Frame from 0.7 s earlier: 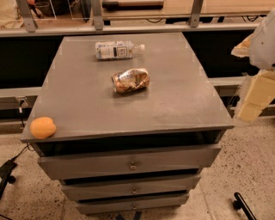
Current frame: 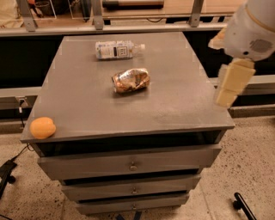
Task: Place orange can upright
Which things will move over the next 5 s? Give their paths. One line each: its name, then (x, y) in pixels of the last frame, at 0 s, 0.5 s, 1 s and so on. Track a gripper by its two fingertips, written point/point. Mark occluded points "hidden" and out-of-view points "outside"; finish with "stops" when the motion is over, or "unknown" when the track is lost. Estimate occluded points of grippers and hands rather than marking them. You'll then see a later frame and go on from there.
orange can: (131, 81) (131, 81) (131, 81) (131, 81) (131, 81) (131, 81) (131, 81) (132, 82) (133, 82) (136, 79) (143, 60)
robot gripper: (219, 110)/(209, 46) (179, 89)/(169, 35) (151, 79)/(145, 31) (135, 80)/(133, 34) (132, 89)/(130, 42) (129, 97)/(127, 51) (126, 102)/(123, 59) (122, 104)/(119, 71) (121, 102)/(118, 79) (124, 97)/(120, 76) (128, 77)/(124, 56)

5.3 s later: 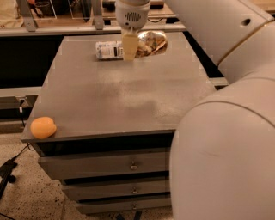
orange can: (146, 44) (143, 44) (140, 44) (142, 46) (137, 46) (140, 57) (148, 73) (151, 84) stops
robot gripper: (128, 61)/(127, 40) (125, 57)/(124, 37) (122, 53)/(121, 34) (127, 48)/(124, 32) (125, 45)/(122, 28) (129, 54)/(125, 38) (138, 67)/(135, 53) (142, 77)/(139, 64) (143, 79)/(139, 65) (142, 81)/(139, 66) (149, 84)/(142, 63)

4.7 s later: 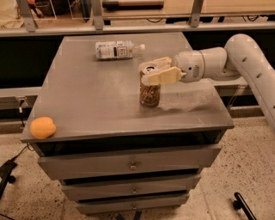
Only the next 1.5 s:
robot gripper: (142, 81)/(139, 67) (152, 86)/(143, 62) (167, 86)/(146, 45) (180, 85)/(148, 30)

